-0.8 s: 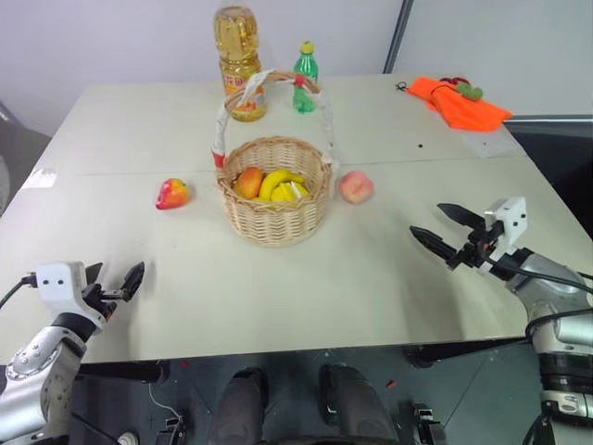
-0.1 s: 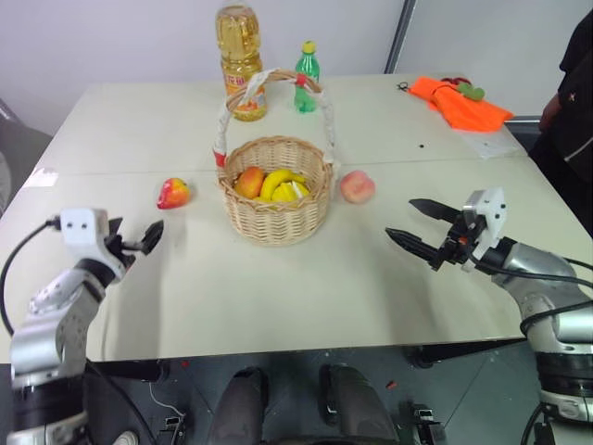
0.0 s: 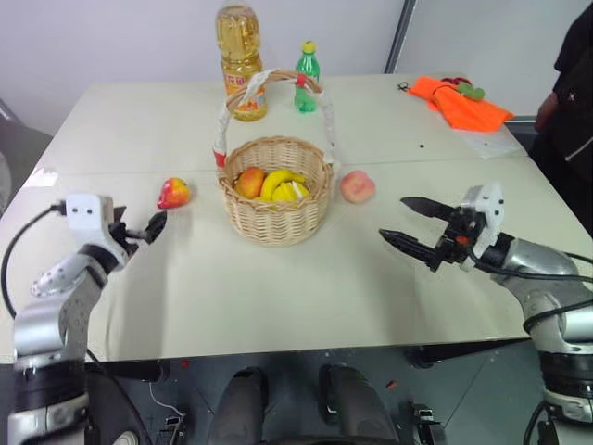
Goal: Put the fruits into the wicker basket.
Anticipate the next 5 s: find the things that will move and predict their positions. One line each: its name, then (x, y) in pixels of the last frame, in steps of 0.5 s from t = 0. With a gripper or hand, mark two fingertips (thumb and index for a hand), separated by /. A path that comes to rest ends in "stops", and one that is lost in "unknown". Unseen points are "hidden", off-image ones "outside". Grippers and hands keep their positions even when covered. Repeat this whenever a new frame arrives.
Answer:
red-yellow fruit: (172, 194) (172, 194) (176, 187) (231, 174) (293, 166) (295, 172) (295, 172) (295, 172) (295, 172) (295, 172) (359, 152)
pink peach: (356, 186) (356, 186) (356, 186) (356, 186) (356, 186) (358, 186) (397, 177) (352, 174) (307, 170) (271, 168) (335, 147)
wicker basket: (275, 178) (275, 178) (275, 178) (275, 178) (275, 178) (275, 178) (275, 178) (275, 178) (275, 178) (275, 178) (354, 149)
orange mango: (247, 184) (247, 184) (247, 184) (247, 184) (247, 184) (247, 184) (247, 184) (247, 184) (247, 184) (247, 184) (318, 150)
left gripper: (127, 206)/(167, 210) (150, 191)/(187, 202) (164, 181)/(198, 194) (223, 163)/(256, 183) (261, 150)/(293, 178) (243, 195)/(269, 223) (222, 196)/(250, 222) (219, 194)/(247, 220) (215, 192)/(244, 218) stops
right gripper: (378, 230)/(399, 198) (335, 239)/(352, 194) (319, 240)/(334, 189) (331, 217)/(352, 175) (356, 189)/(386, 170) (340, 186)/(369, 177) (379, 181)/(408, 162) (352, 168)/(382, 151) (325, 155)/(355, 140) (310, 141)/(335, 134) (412, 110)/(420, 109)
human hand: (540, 129)/(536, 131) (534, 134)/(529, 133) (535, 139)/(528, 137) (534, 141)/(528, 139) (527, 141)/(522, 138) (527, 144)/(521, 141) (527, 143)/(521, 140) (529, 143)/(523, 140) (531, 143)/(525, 140) (535, 144)/(528, 141) (544, 148)/(537, 146)

